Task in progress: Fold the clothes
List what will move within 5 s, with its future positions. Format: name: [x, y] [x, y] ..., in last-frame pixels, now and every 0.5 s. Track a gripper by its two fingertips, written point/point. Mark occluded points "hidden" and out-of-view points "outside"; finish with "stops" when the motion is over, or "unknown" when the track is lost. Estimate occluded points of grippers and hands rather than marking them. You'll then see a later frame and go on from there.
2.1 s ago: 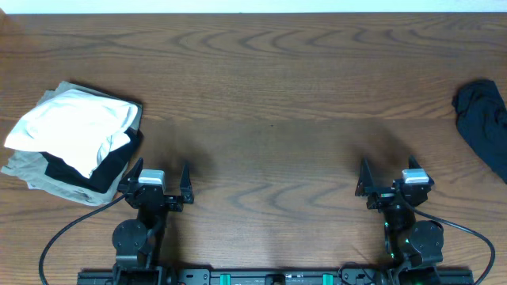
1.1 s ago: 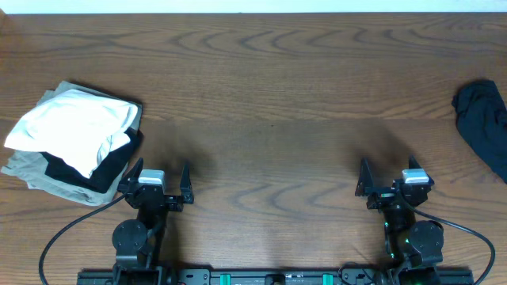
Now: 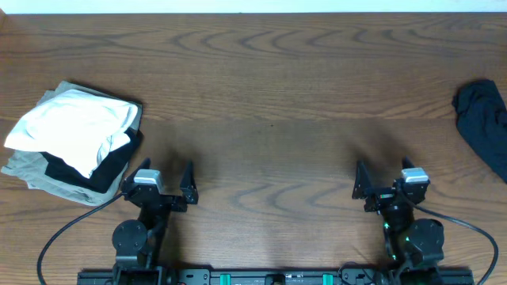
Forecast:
dark leggings with red waistband: [485, 125] [485, 125] [485, 125] [485, 125] [485, 125] [485, 125] [485, 120] [466, 111] [380, 111] stops
robot's left gripper: [149, 159]/[190, 162] [152, 156]/[193, 159] [154, 164]/[195, 161] [154, 166]/[195, 163] [154, 166]/[195, 163] [154, 160]/[195, 158] [153, 158]/[194, 156] [153, 158]/[194, 156] [154, 159]/[195, 157] [155, 159]/[196, 157] [160, 154]/[199, 150]
robot's right gripper: [360, 163]/[401, 160] [372, 155]/[417, 156] [372, 128]/[416, 132] [497, 133]/outside outside outside outside [453, 51]/[455, 52] [368, 112]/[396, 122] [360, 116]/[389, 122] [343, 115]/[366, 119]

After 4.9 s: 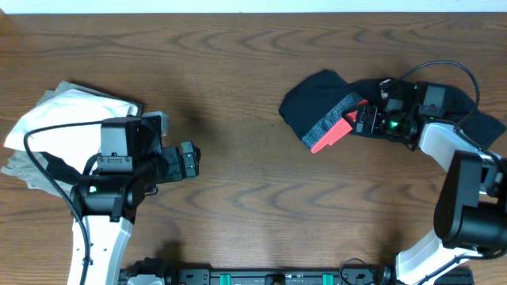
dark leggings with red waistband: [380, 111] [375, 108] [373, 109] [371, 109] [364, 108] [364, 108] [364, 108] [364, 108] [363, 110] [358, 119] [356, 120]
robot's left gripper: [160, 156]/[198, 152] [160, 152]/[199, 148] [160, 152]/[199, 148] [160, 150]/[199, 146] [164, 147]/[202, 144] [220, 129]/[249, 133] [244, 135]/[274, 133] [263, 136]/[286, 132] [269, 138]/[269, 138] [245, 124]/[246, 124] [215, 143]/[222, 143]
robot's right gripper: [345, 114]/[369, 118] [340, 114]/[359, 116] [354, 104]/[355, 104] [263, 97]/[280, 77] [305, 103]/[337, 99] [377, 130]/[413, 142] [385, 130]/[420, 144] [384, 130]/[419, 144] [384, 130]/[419, 144] [386, 131]/[421, 146] [390, 129]/[425, 145]

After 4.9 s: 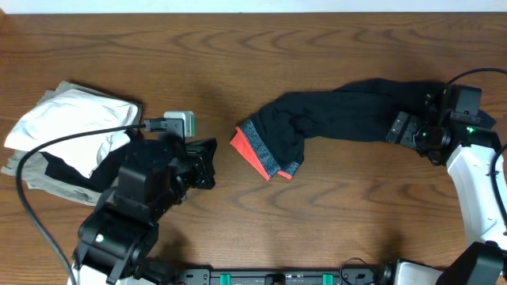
dark leggings with red waistband: [356, 120] [356, 120] [357, 120] [358, 119] [358, 119] [358, 119] [357, 115] [356, 111] stops
robot's left gripper: [215, 140]/[216, 140] [232, 163]/[260, 160] [260, 171]/[287, 168] [280, 172]/[291, 170] [284, 175]/[303, 170] [285, 181]/[309, 163] [275, 162]/[296, 144] [263, 145]/[273, 135] [260, 136]/[269, 127] [262, 130]/[271, 122] [264, 124]/[274, 116]

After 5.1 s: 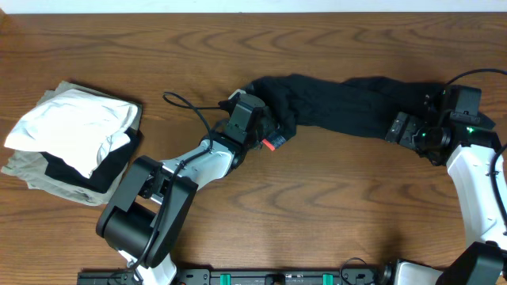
dark leggings with red waistband: [356, 108] [356, 108] [356, 110] [292, 150] [268, 165] [268, 165] [268, 165] [288, 155] [307, 145] [309, 227] [274, 218]
robot's left gripper: [265, 122]/[274, 114] [265, 120]/[267, 118] [263, 125]/[263, 125] [209, 142]/[210, 142] [183, 157]/[184, 157] [182, 157]/[183, 157] [182, 157]/[183, 157] [181, 157]/[182, 157] [183, 144]/[184, 144] [169, 225]/[169, 227] [119, 195]/[121, 196]
robot's right gripper: [389, 129]/[424, 145] [389, 129]/[424, 145] [388, 130]/[423, 146] [388, 133]/[425, 148] [370, 151]/[405, 162] [354, 161]/[385, 170] [344, 154]/[372, 160] [352, 159]/[352, 159] [456, 102]/[456, 102] outside outside

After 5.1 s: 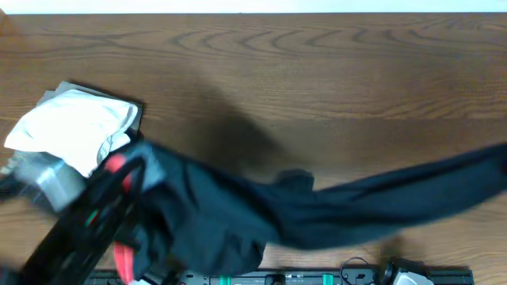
dark leggings with red waistband: [265, 212] [287, 119] [284, 122] [284, 128] [282, 123] [277, 114] [276, 116] [276, 116] [276, 116] [284, 116] [309, 116]
robot's left gripper: [136, 162]/[137, 163] [208, 52]/[209, 52] [202, 53]/[203, 53] [185, 85]/[186, 85] [196, 63]/[197, 63] [215, 36]/[227, 34] [183, 71]/[206, 68] [175, 98]/[199, 95] stops
robot's right gripper: outside [500, 96]/[500, 96] [488, 118]/[488, 118] [489, 140]/[489, 140] [490, 130]/[490, 130] [461, 95]/[472, 106] [423, 111]/[438, 124] [341, 145]/[361, 147] [306, 190]/[325, 188] [330, 190]/[330, 190] [433, 163]/[433, 163]

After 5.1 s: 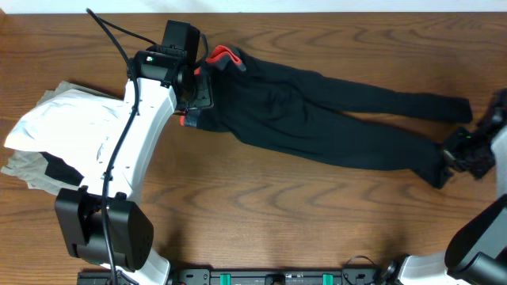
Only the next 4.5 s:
dark leggings with red waistband: [315, 116] [325, 120] [325, 120] [325, 123] [325, 128] stops
robot's left gripper: [178, 100]/[205, 97] [185, 108]/[212, 104] [211, 107]/[227, 105] [228, 121]/[242, 121] [218, 159]/[230, 159] [213, 180]/[219, 180] [211, 152]/[228, 152] [194, 156]/[227, 144] [206, 161]/[217, 153] [208, 158]/[218, 150]
robot's right gripper: [447, 162]/[447, 162] [474, 162]/[474, 162] [474, 162]/[474, 162] [473, 162]/[473, 162] [473, 161]/[473, 161] [475, 163]/[475, 163] [472, 164]/[472, 164] stops

